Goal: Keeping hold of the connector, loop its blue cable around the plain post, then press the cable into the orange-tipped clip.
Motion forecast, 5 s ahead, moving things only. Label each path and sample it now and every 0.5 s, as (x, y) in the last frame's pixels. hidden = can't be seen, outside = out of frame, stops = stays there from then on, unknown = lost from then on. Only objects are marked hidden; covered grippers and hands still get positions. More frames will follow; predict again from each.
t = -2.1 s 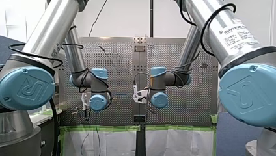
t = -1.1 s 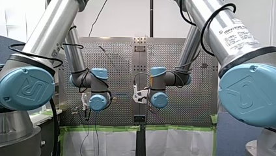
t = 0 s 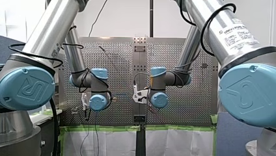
blue cable with connector: (99, 115) (99, 115) (99, 115) (99, 115) (99, 115) (97, 119) (97, 121) (97, 121) (97, 121) (100, 113) (100, 104)
robot's left gripper: (108, 95) (108, 95) (108, 95) (108, 95) (108, 95) (106, 101) (106, 101) (106, 101) (106, 102) (109, 93) (108, 78)
robot's right gripper: (148, 92) (148, 92) (148, 92) (148, 92) (148, 92) (148, 100) (149, 107) (149, 107) (151, 108) (150, 97) (143, 76)

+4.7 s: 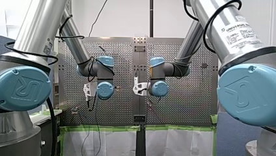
blue cable with connector: (100, 109) (100, 101) (99, 94) (96, 86) (91, 80) (89, 78) (89, 79) (90, 82) (91, 85) (94, 89) (99, 92)
robot's left gripper: (109, 87) (107, 73) (105, 56) (98, 36) (93, 28) (91, 33) (87, 37) (89, 49) (90, 52) (93, 57) (93, 59)
robot's right gripper: (147, 89) (141, 68) (141, 44) (144, 39) (143, 41) (142, 34) (141, 40) (141, 47) (141, 51) (139, 58) (138, 65)

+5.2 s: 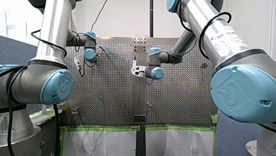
blue cable with connector: (102, 93) (99, 94) (98, 93) (97, 91) (98, 90) (100, 90) (102, 91) (103, 92) (104, 91) (105, 90) (106, 89)
robot's left gripper: (93, 60) (93, 63) (93, 65) (93, 65) (93, 65) (93, 65) (92, 65) (92, 65) (91, 65) stops
robot's right gripper: (138, 71) (138, 81) (138, 93) (139, 109) (143, 123) (151, 138) (157, 155) outside (161, 144) (161, 131) (163, 121)

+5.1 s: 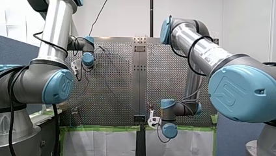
robot's left gripper: (90, 66) (90, 66) (90, 66) (92, 66) (92, 66) (88, 67) (88, 69) (86, 75) (84, 82) (82, 82) (79, 67)
robot's right gripper: (164, 119) (169, 114) (169, 114) (168, 113) (170, 117) (171, 119) (171, 119) (171, 119) stops

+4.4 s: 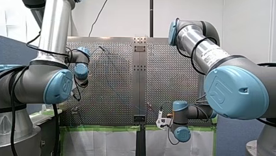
robot's left gripper: (83, 83) (79, 70) (79, 53) (83, 33) (91, 18) (92, 33) (96, 41) (97, 41) (97, 44) (96, 44) (100, 43)

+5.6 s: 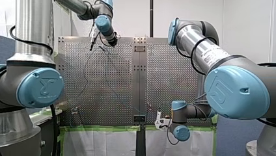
robot's left gripper: (115, 43) (120, 53) (115, 58) (111, 57) (110, 62) (108, 62) (109, 62) (107, 64) (106, 67) (105, 71) (106, 78)

